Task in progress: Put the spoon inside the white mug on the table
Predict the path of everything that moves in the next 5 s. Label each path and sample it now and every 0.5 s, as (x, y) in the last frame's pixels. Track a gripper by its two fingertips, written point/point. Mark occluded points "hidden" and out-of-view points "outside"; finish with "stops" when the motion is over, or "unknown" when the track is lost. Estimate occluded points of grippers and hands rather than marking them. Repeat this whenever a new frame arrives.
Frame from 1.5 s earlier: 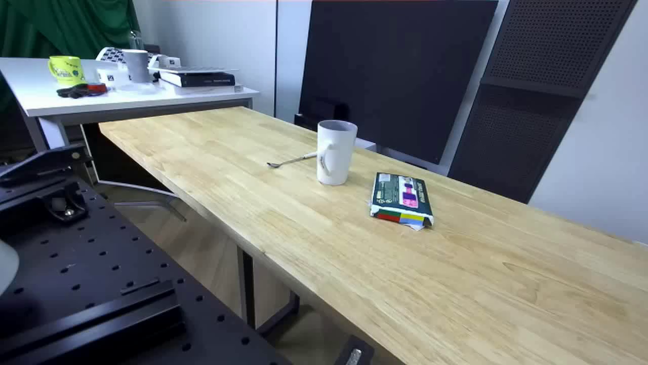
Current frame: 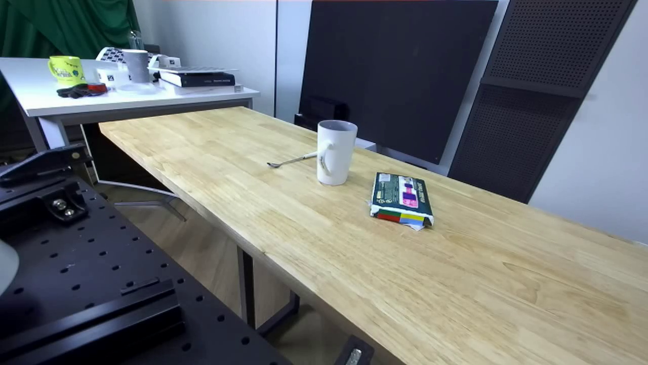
gripper: outside outside outside (356, 10)/(325, 10) (357, 41)/(331, 37) (345, 66)/(322, 60) (343, 69)/(321, 63) (339, 77)/(317, 71) (320, 110)/(299, 102) (315, 126)/(296, 116) (309, 156)/(289, 146)

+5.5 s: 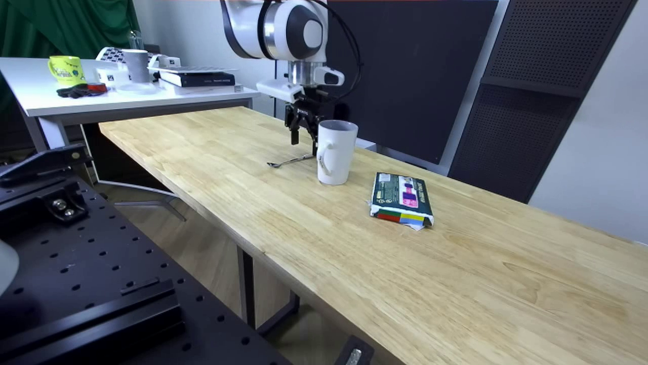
metal spoon with white handle: (296, 159) (296, 159) (296, 159) (296, 159) (295, 159) (298, 150) (314, 118) (340, 89) (367, 66) (388, 69) (382, 71)
gripper: (316, 154)/(296, 144) (317, 159)/(298, 149) (318, 161)/(300, 151) (320, 159)/(305, 151) (319, 154)/(314, 151) (324, 151)/(321, 149) (338, 114)/(335, 113) (361, 72)/(357, 72) (392, 52)/(387, 52) (414, 43)/(409, 45) (405, 38)/(400, 40)

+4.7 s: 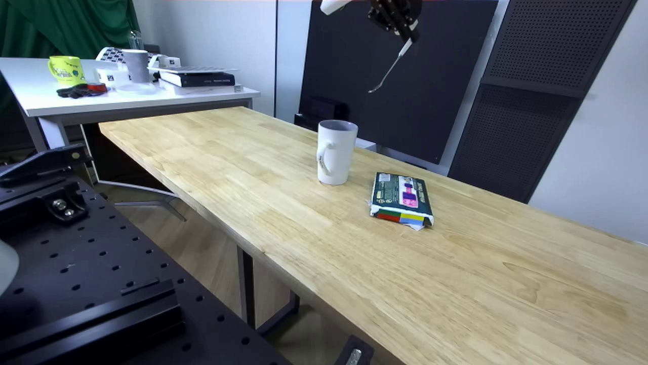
metal spoon with white handle: (392, 67) (374, 75) (360, 82) (357, 86) (357, 91) (355, 102) (352, 120) (347, 134) (342, 140) stops
gripper: (414, 38)/(408, 39) (394, 44)/(390, 45) (382, 51)/(378, 52) (377, 53)/(372, 54) (376, 55)/(372, 56) (373, 65)/(369, 65) (369, 84)/(364, 84) (372, 96)/(360, 95) (378, 83)/(356, 82) (358, 84)/(335, 77) (315, 119)/(293, 107)

